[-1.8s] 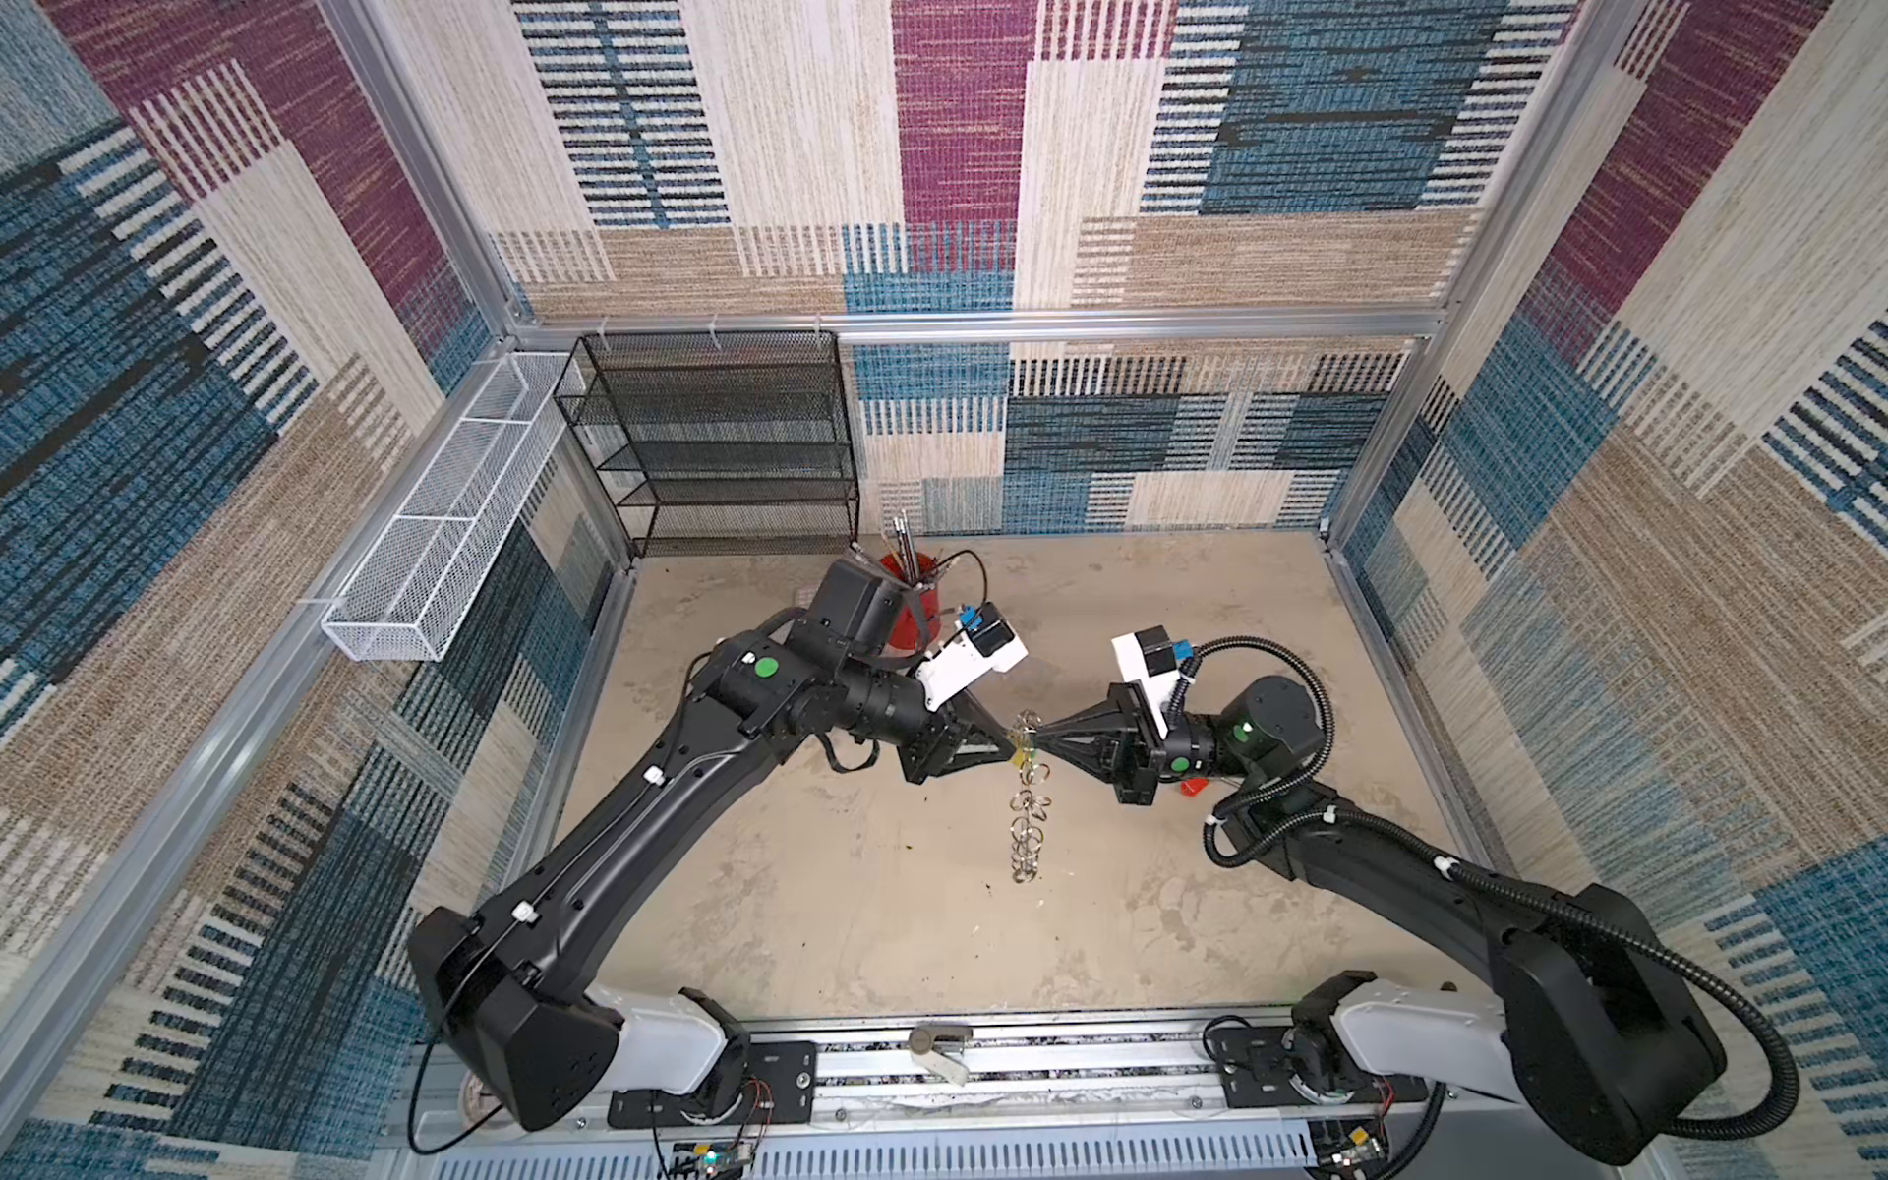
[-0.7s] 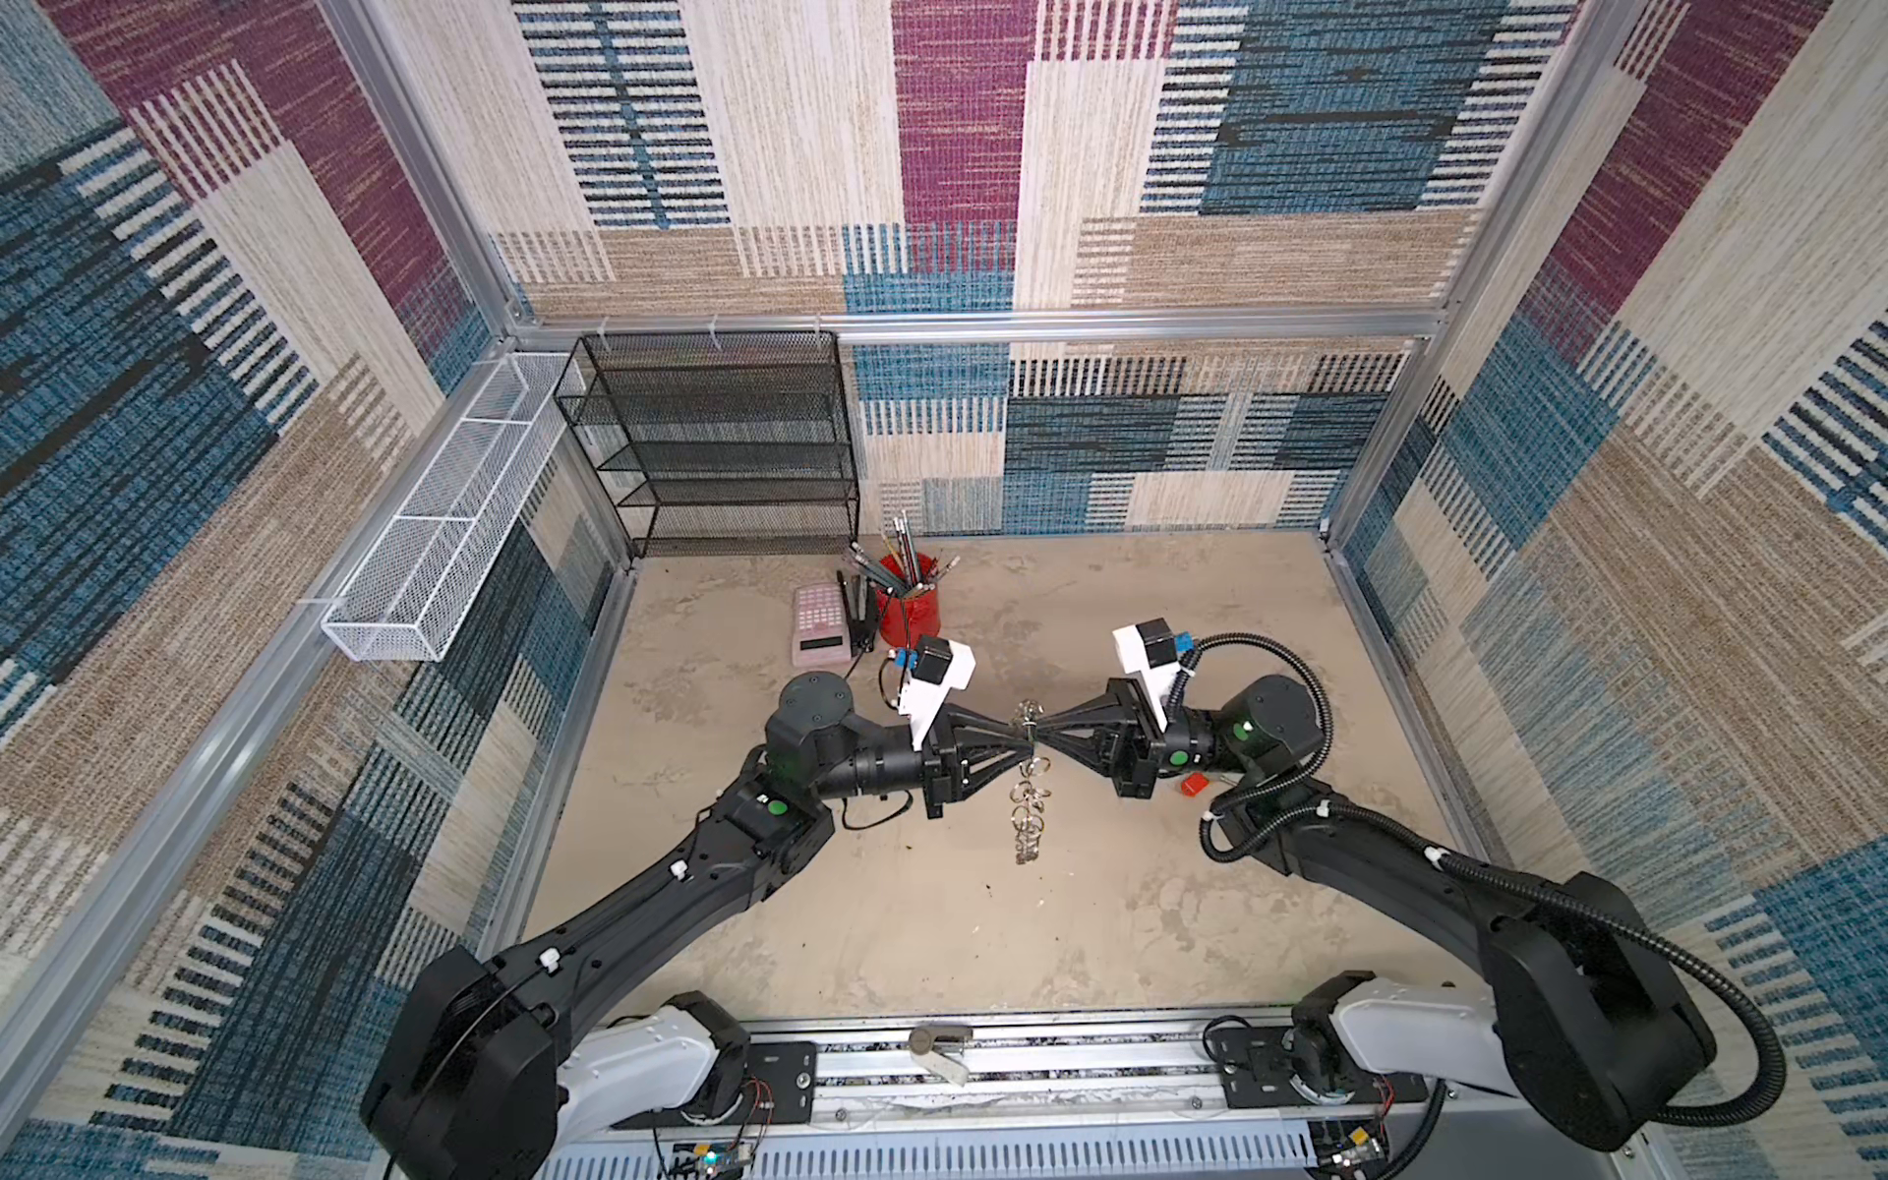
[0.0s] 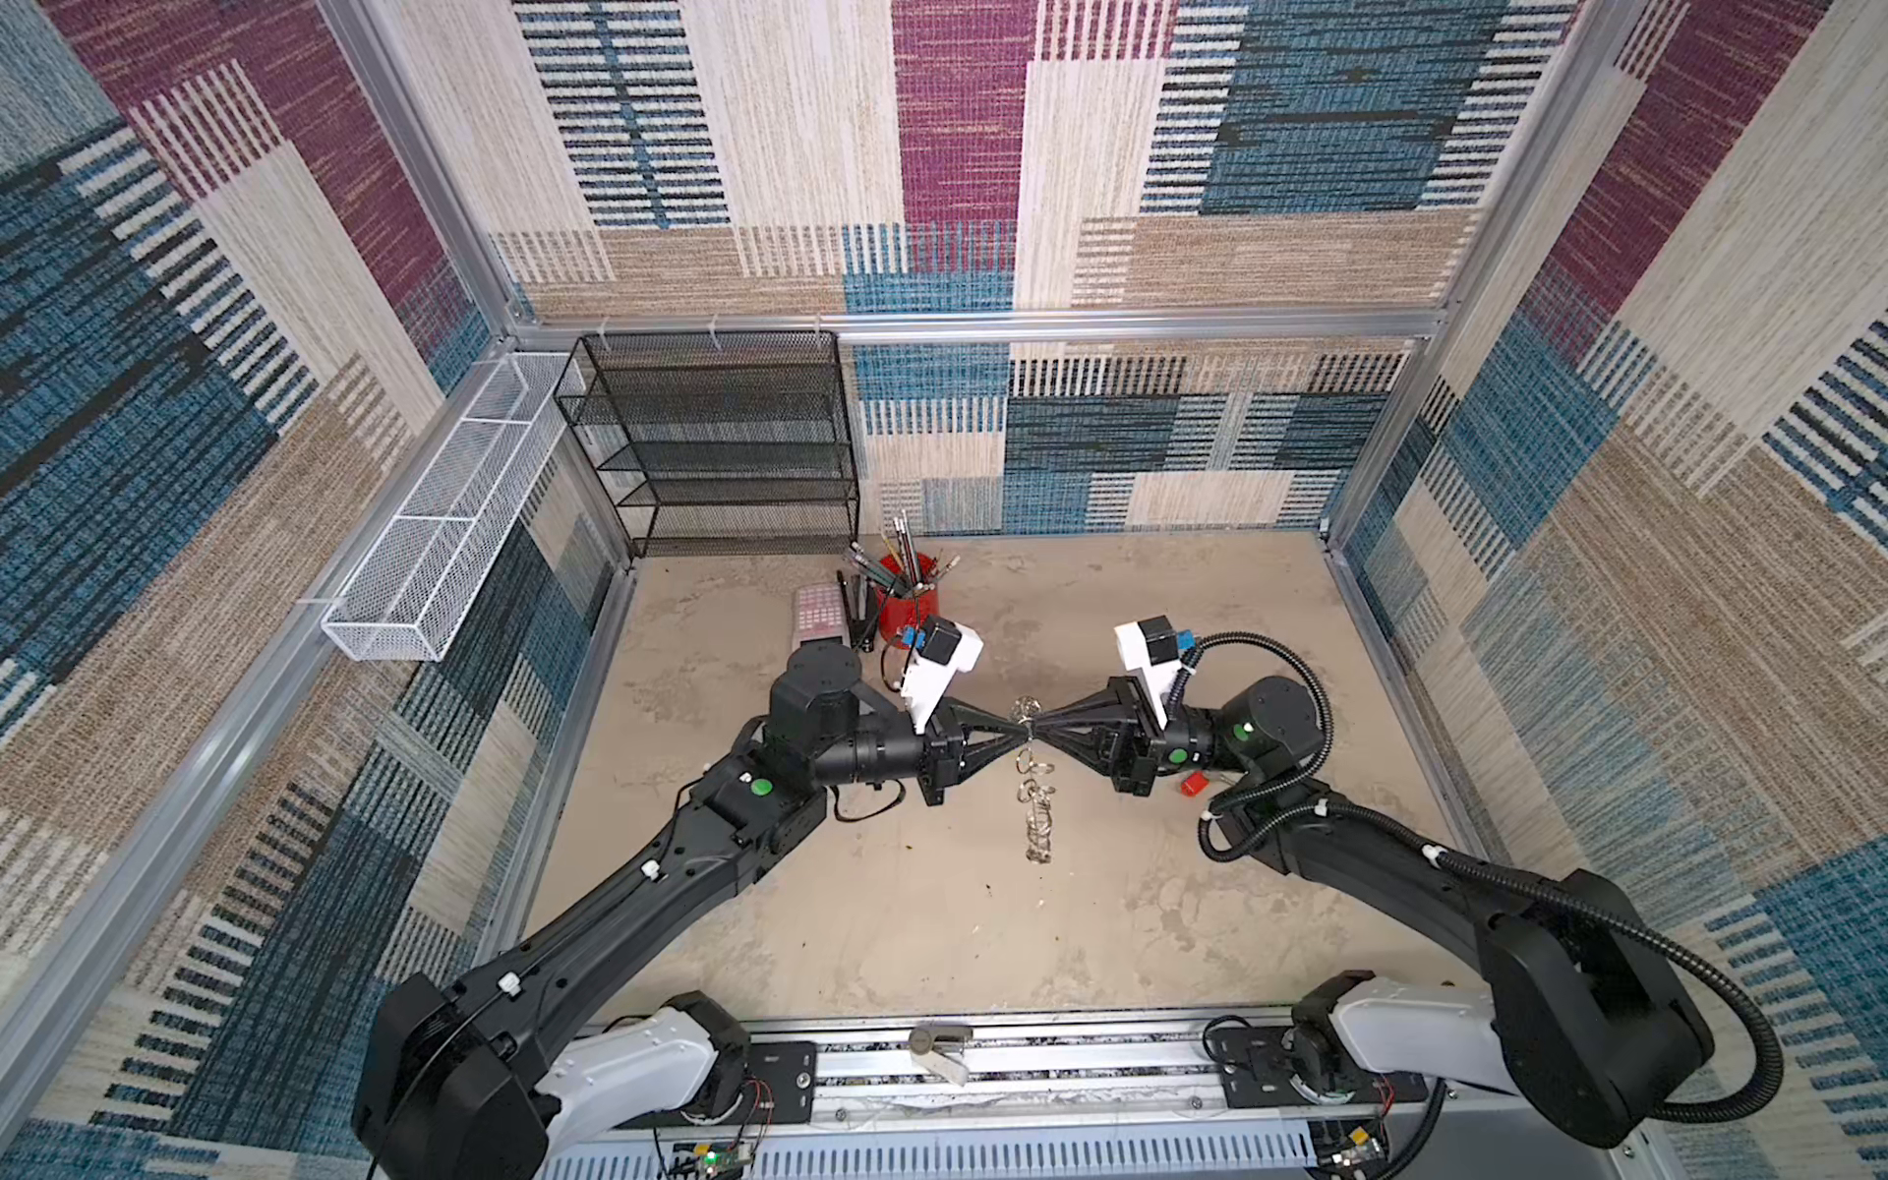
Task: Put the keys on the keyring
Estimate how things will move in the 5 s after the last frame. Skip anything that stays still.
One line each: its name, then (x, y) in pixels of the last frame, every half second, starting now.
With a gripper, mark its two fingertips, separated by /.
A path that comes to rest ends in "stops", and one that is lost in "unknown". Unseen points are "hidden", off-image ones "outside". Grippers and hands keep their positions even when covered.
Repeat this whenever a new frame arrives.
large metal keyring with small rings: (1033, 782) (1033, 782) (1014, 772) (995, 761) (991, 779) (1005, 789) stops
yellow key: hidden (1018, 737) (985, 737) hidden (973, 764) (964, 781) hidden hidden hidden (978, 777) (977, 776)
left gripper: (1027, 729)/(1027, 735) (1024, 714)/(1024, 722) (1009, 704)/(1007, 713) (999, 709)/(996, 718) (988, 739)/(985, 748) (992, 751)/(989, 760) stops
right gripper: (1030, 723)/(1030, 732) (1059, 706)/(1061, 732) (1074, 695)/(1070, 722) (1070, 698)/(1061, 725) (1092, 683)/(1083, 695) (1159, 707)/(1152, 720) (1181, 733)/(1175, 752) (1176, 744)/(1182, 772) (1169, 752)/(1185, 782) (1176, 748)/(1189, 777) (1184, 751)/(1193, 776)

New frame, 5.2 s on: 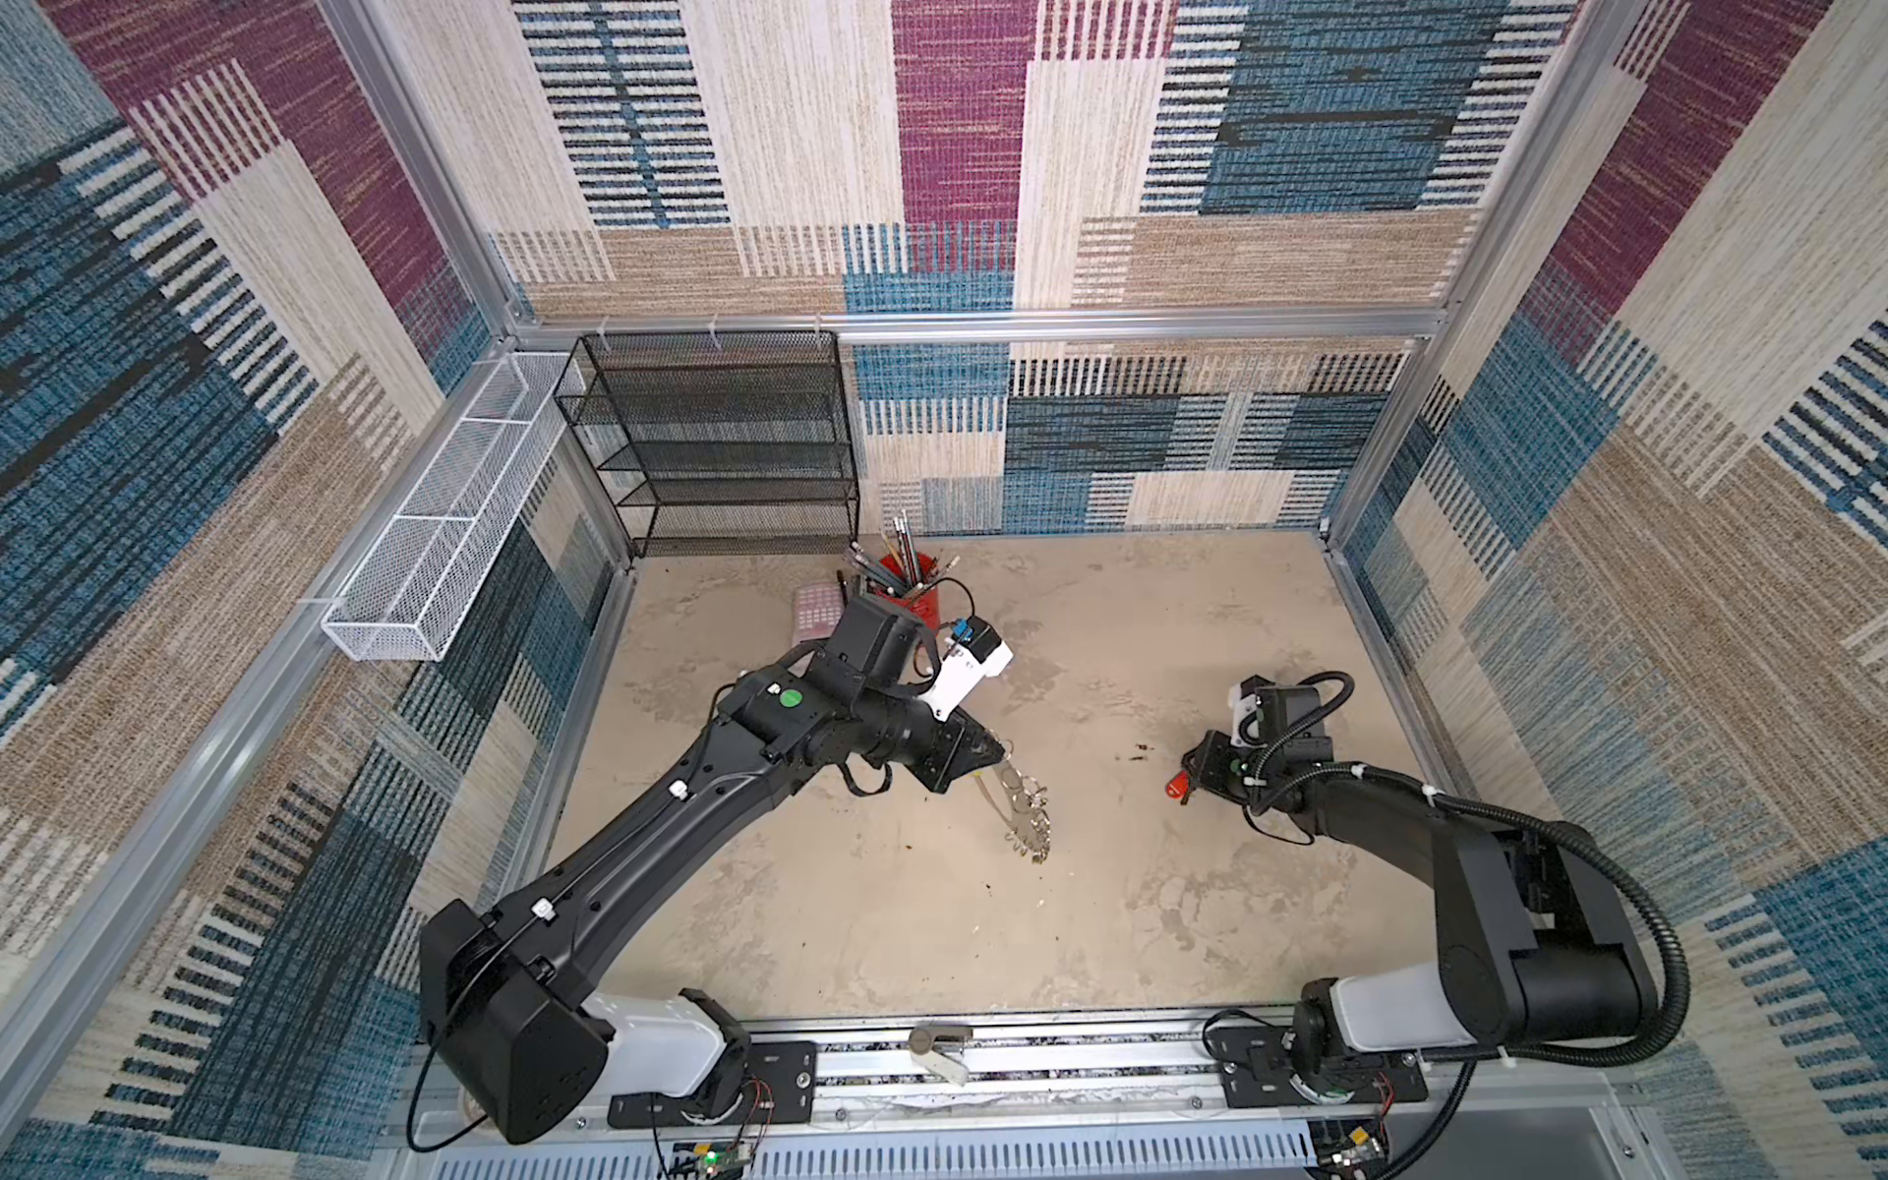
right gripper: (1183, 758)/(1192, 779) (1189, 764)/(1189, 791) (1191, 766)/(1190, 793) (1193, 768)/(1191, 795) (1195, 770)/(1192, 796) (1175, 767)/(1177, 782) (1155, 770)/(1158, 782) stops

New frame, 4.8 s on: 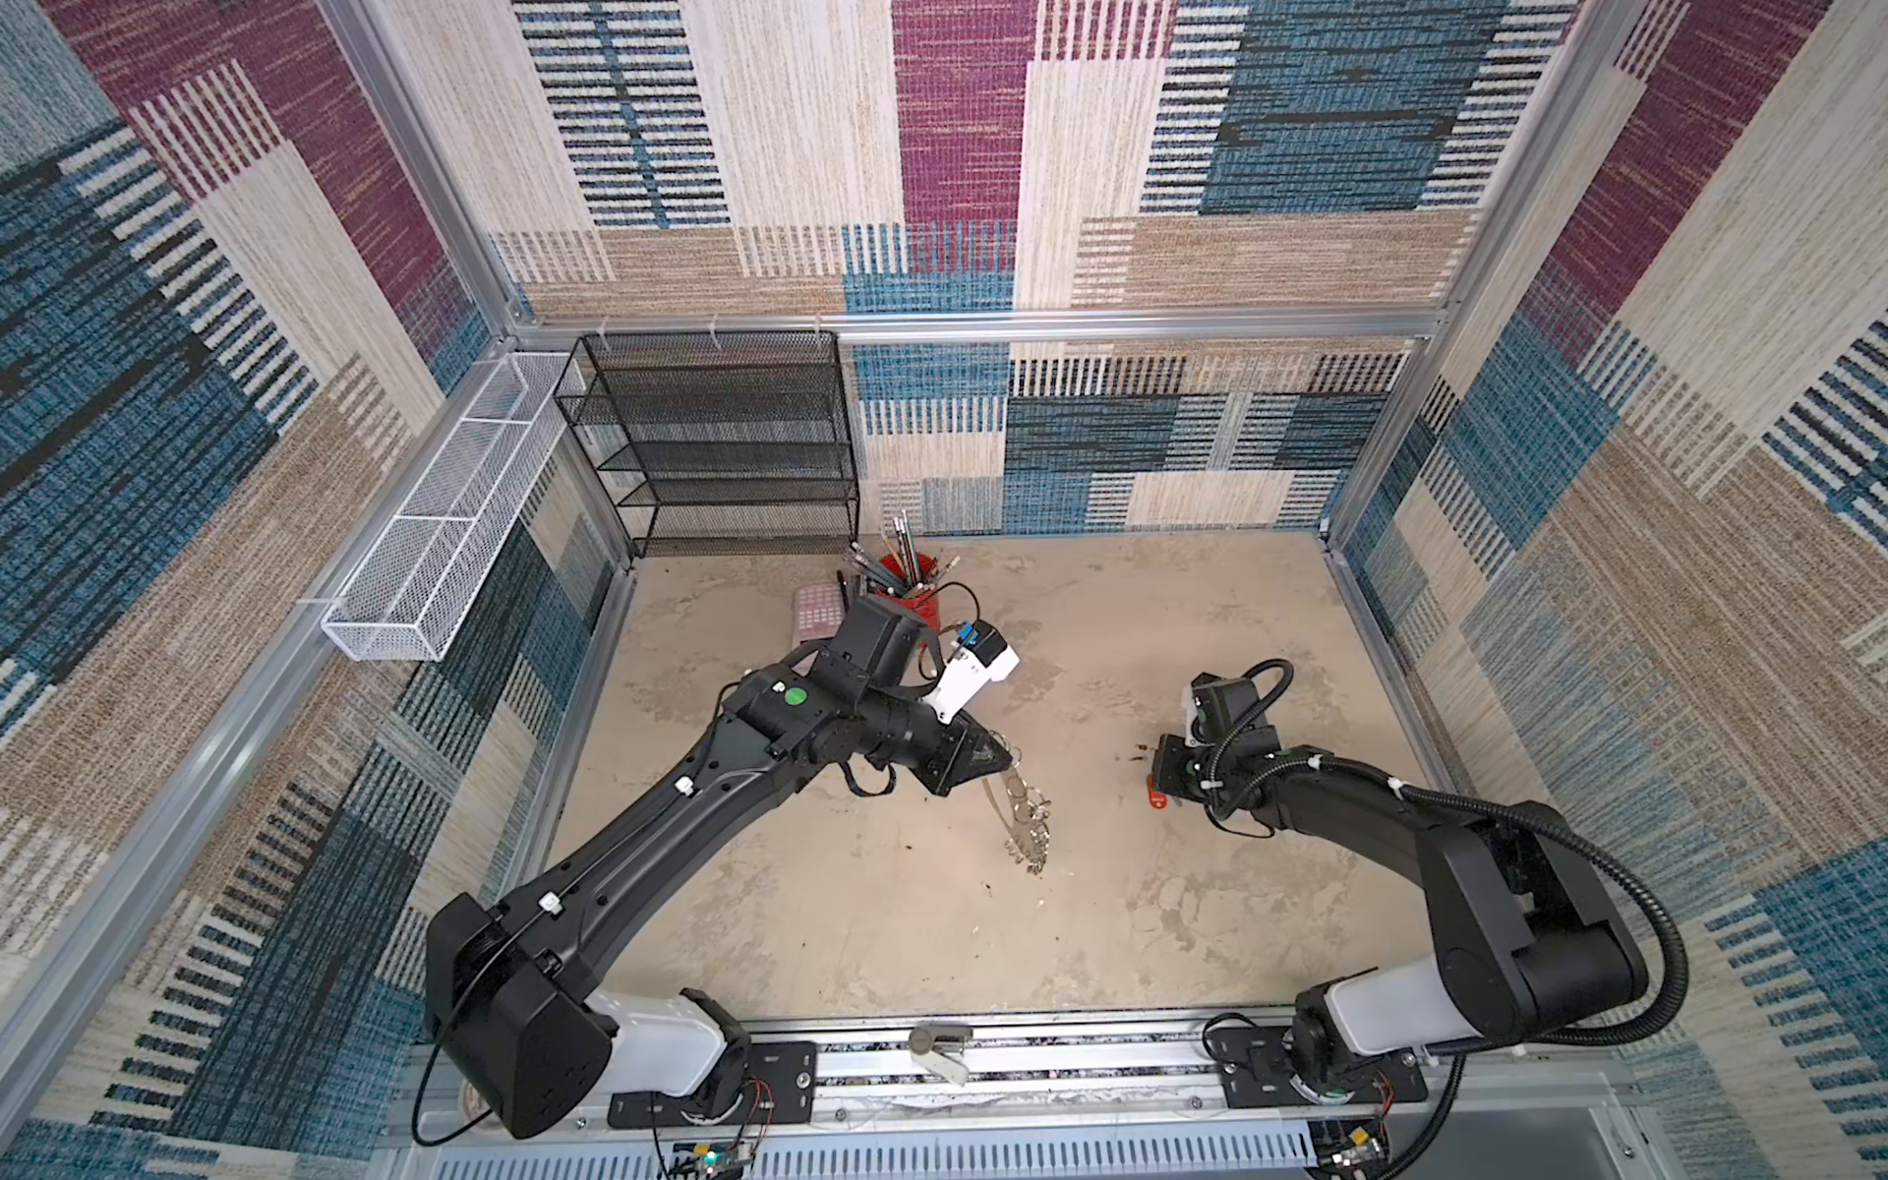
red key: (1156, 794) (1156, 794) (1145, 768) hidden (1044, 776) (1029, 780) (1024, 779) (1024, 769) (1022, 765) stops
right gripper: (1151, 776)/(1153, 785) (1151, 778)/(1153, 787) (1146, 755)/(1146, 764) (1109, 730)/(1109, 737) (1065, 743)/(1065, 749) (1034, 757)/(1034, 763) (1020, 756)/(1020, 764) (1023, 743)/(1023, 752) (1014, 737)/(1014, 744) stops

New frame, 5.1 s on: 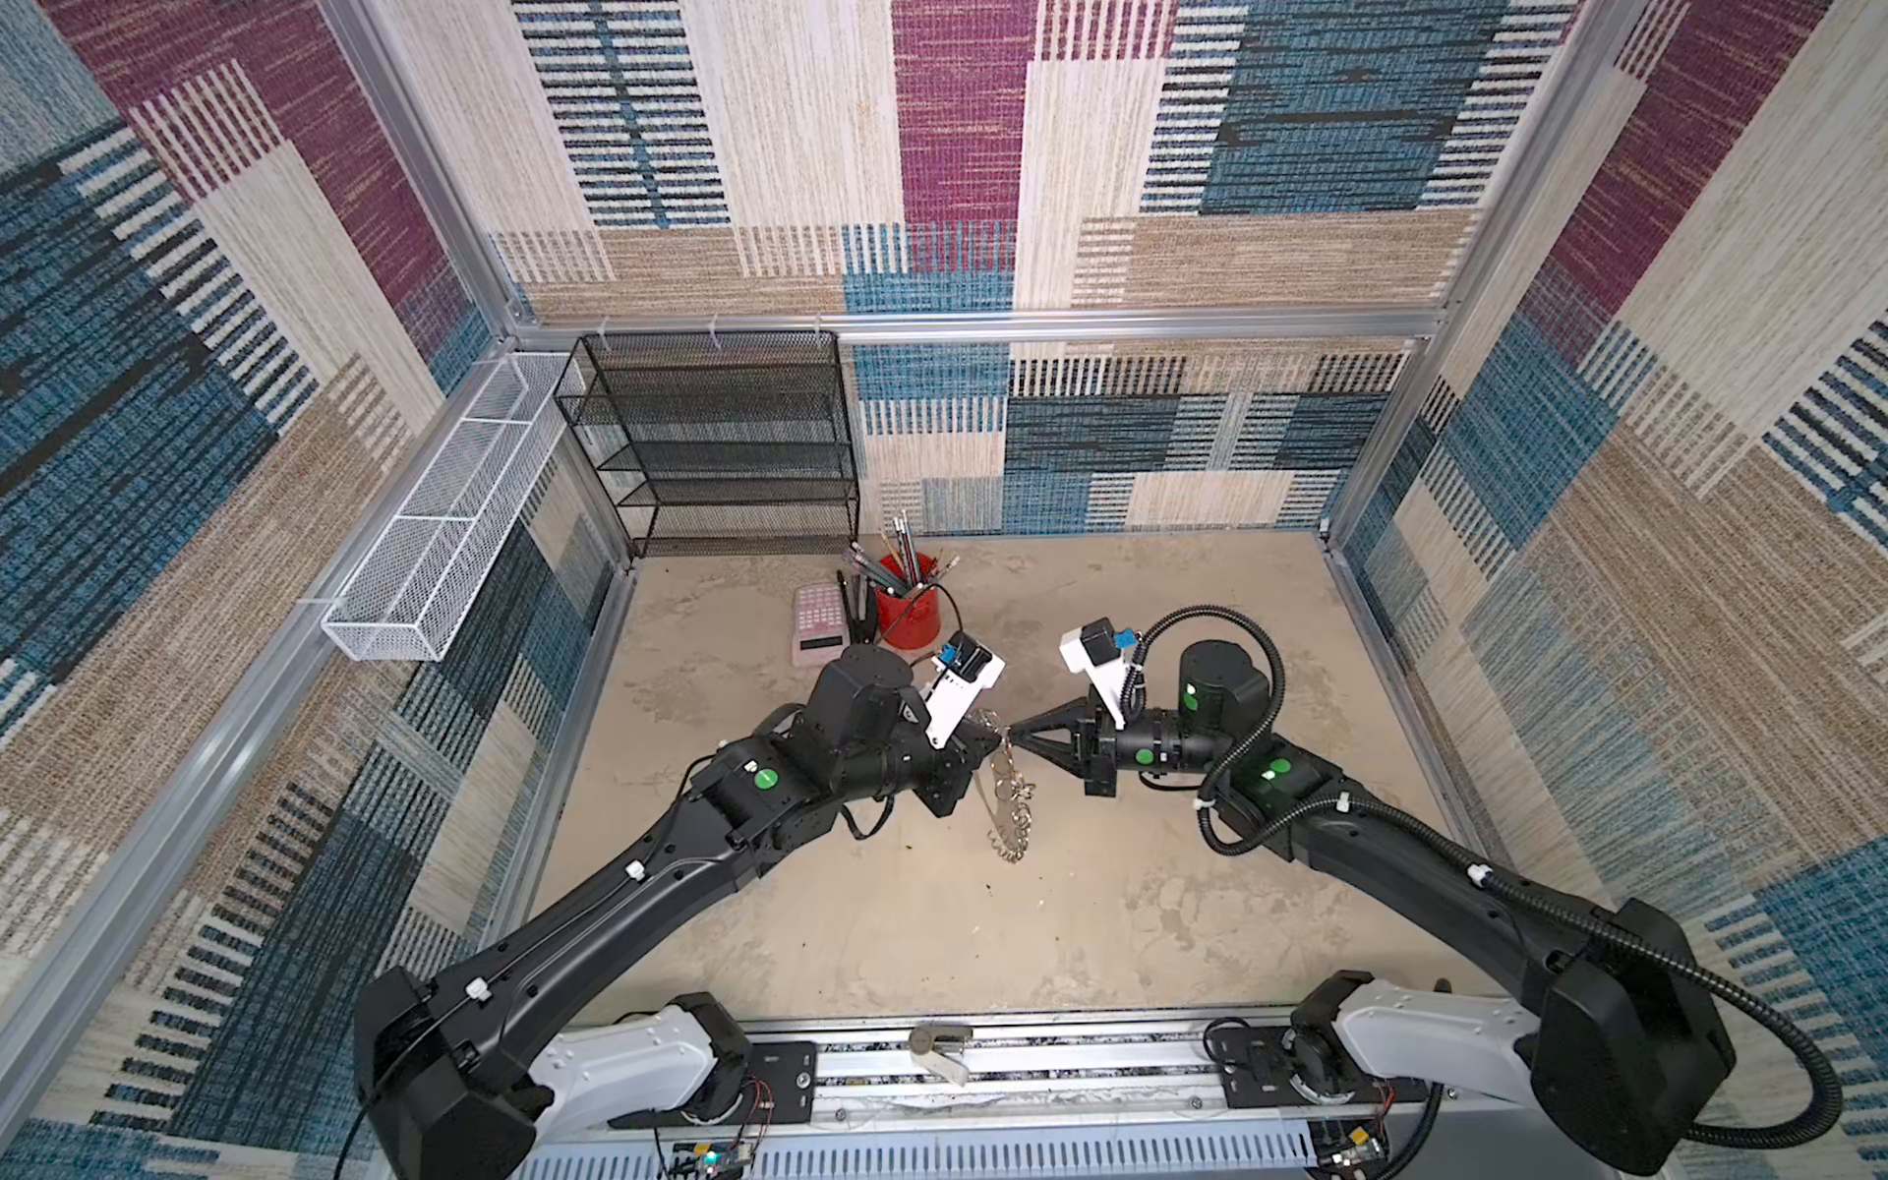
large metal keyring with small rings: (1003, 788) (997, 788) (1006, 794) (1005, 795) (1002, 799) (1011, 797) (1019, 787) (1023, 782) (1037, 775) stops
red key: (1009, 758) (1006, 755) (1006, 761) (1010, 769) (1014, 775) (1026, 772) (1036, 765) hidden hidden (1049, 743) (1048, 739)
left gripper: (1000, 735)/(997, 743) (991, 737)/(988, 746) (991, 743)/(988, 752) (997, 748)/(995, 756) (999, 752)/(999, 761) (1011, 750)/(1011, 759) (1019, 740)/(1019, 748) (1030, 735)/(1030, 744) (1034, 724)/(1034, 733) stops
right gripper: (1009, 729)/(1009, 737) (1006, 729)/(1006, 737) (1009, 737)/(1009, 746) (1010, 742)/(1010, 751) (1015, 749)/(1015, 758) (1029, 748)/(1029, 756) (1042, 739)/(1042, 748) (1078, 691)/(1069, 711) (1079, 691)/(1072, 725) (1066, 701)/(1064, 727) (1055, 708)/(1054, 724)

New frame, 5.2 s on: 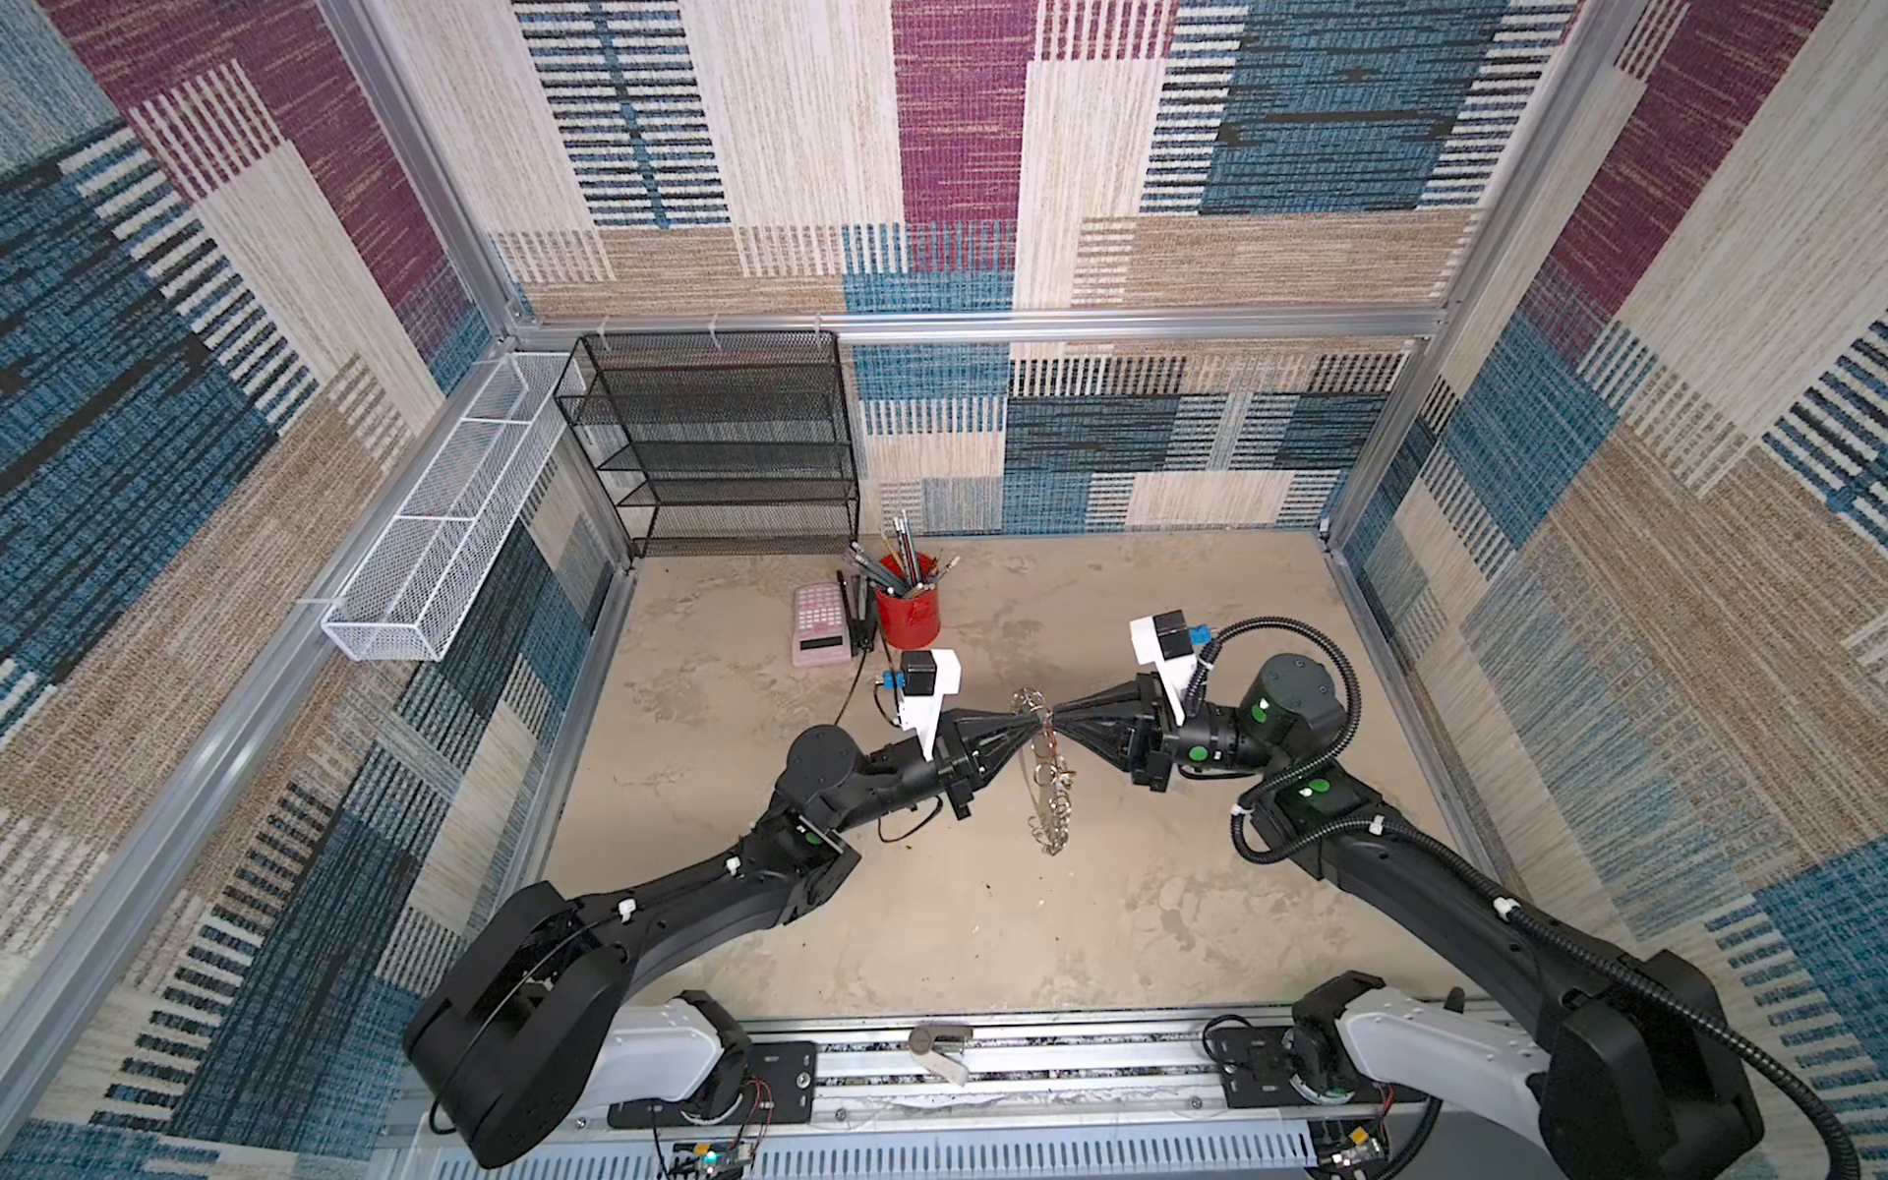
large metal keyring with small rings: (1041, 770) (1041, 770) (1028, 762) (1004, 748) (1025, 757) stops
left gripper: (1038, 720)/(1038, 726) (1037, 716)/(1037, 724) (1034, 710)/(1034, 719) (1033, 703)/(1033, 712) (1035, 708)/(1035, 715) (1038, 708)/(1038, 717) (1040, 709)/(1040, 718) (1038, 710)/(1038, 718) (1038, 710)/(1038, 718) (1008, 700)/(1015, 713) (978, 683)/(991, 706)

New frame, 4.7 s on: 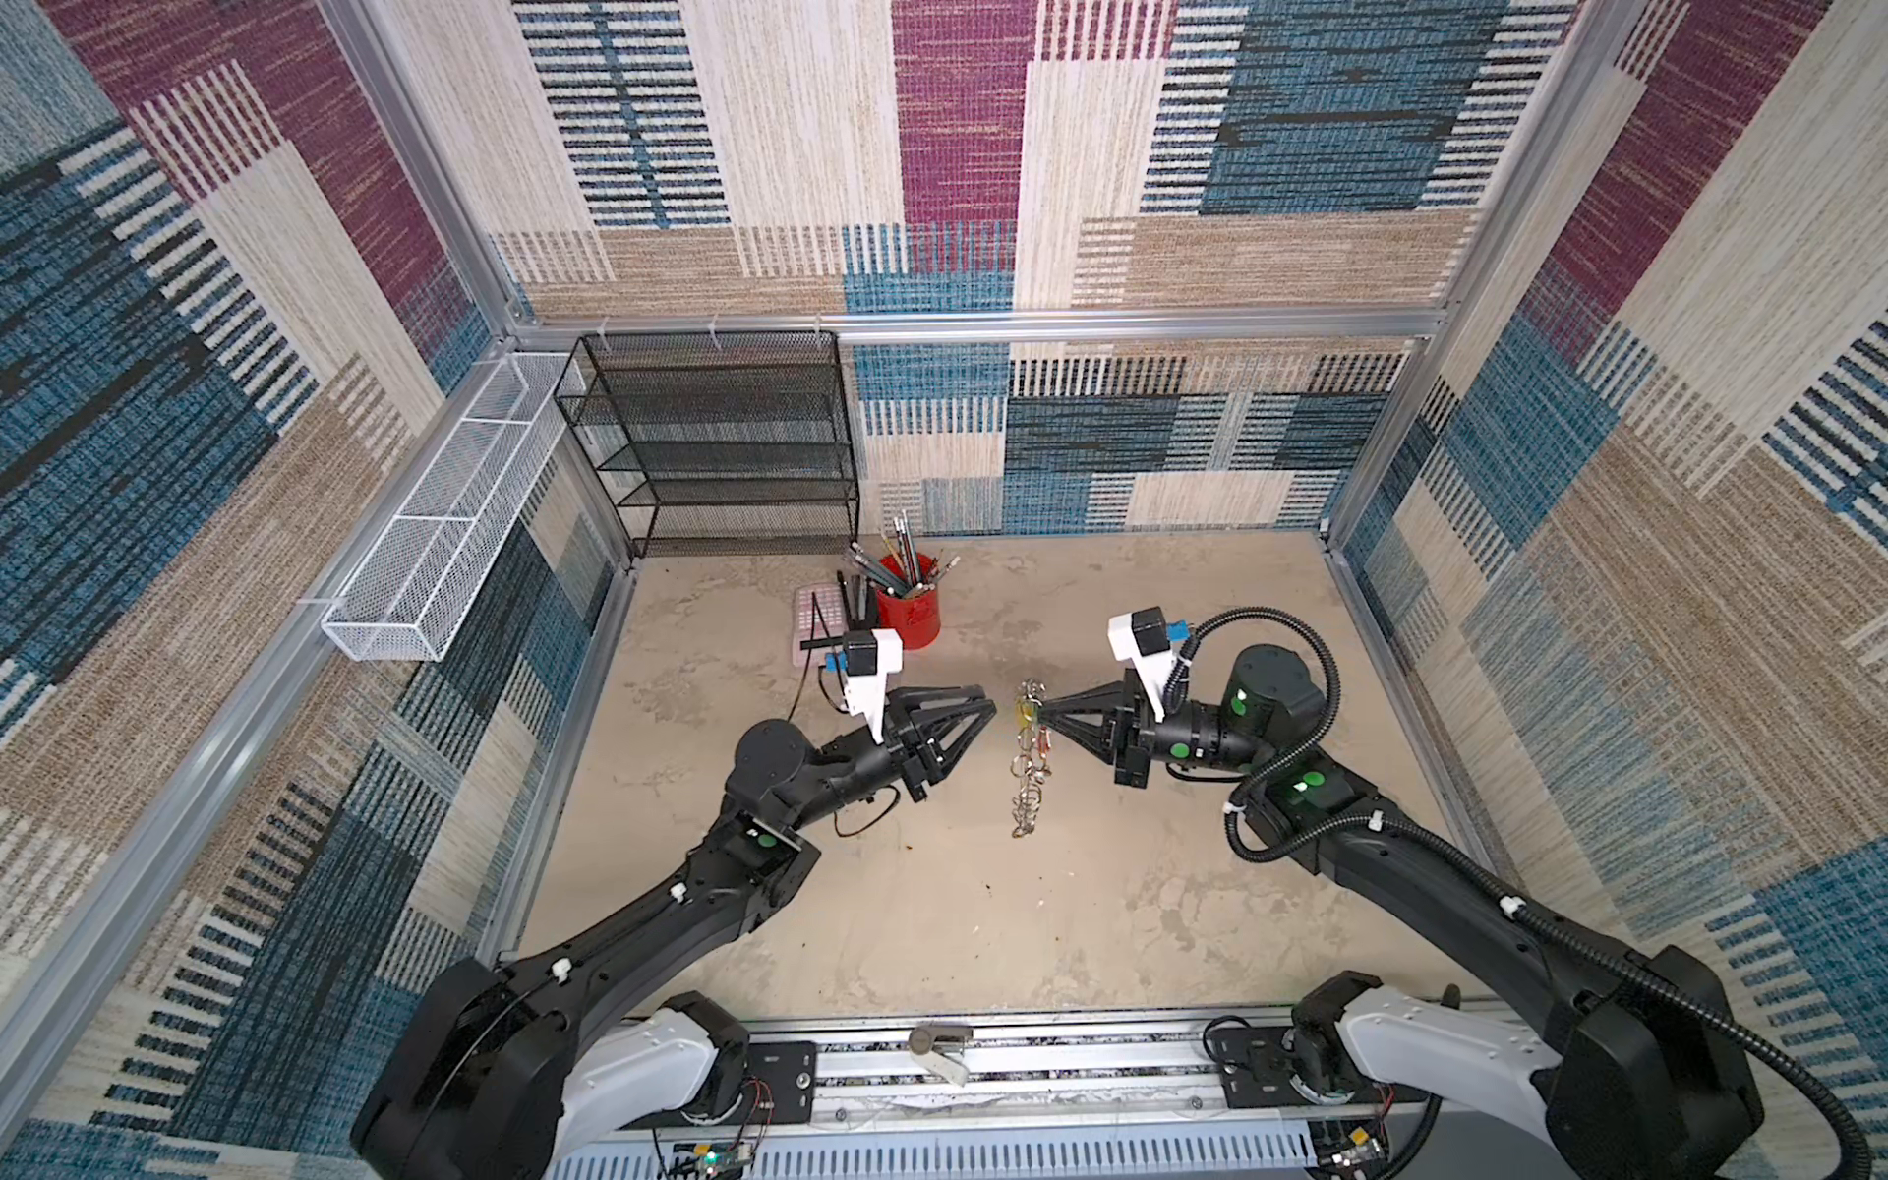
yellow key: (1027, 717) (1024, 728) hidden hidden hidden hidden (1012, 758) hidden hidden hidden hidden
left gripper: (982, 690)/(994, 708) (974, 677)/(988, 704) (991, 693)/(1001, 715) (1022, 724)/(1023, 735) (1028, 727)/(1028, 736) (1027, 729)/(1027, 738) (1026, 735)/(1026, 743) (1033, 732)/(1032, 741) stops
right gripper: (1038, 708)/(1038, 717) (1034, 712)/(1034, 721) (1034, 720)/(1034, 729) (1035, 730)/(1035, 739) (1034, 733)/(1034, 742) (1039, 723)/(1039, 741) (1050, 713)/(1050, 745) (1051, 726)/(1051, 758) (1044, 743)/(1044, 752) stops

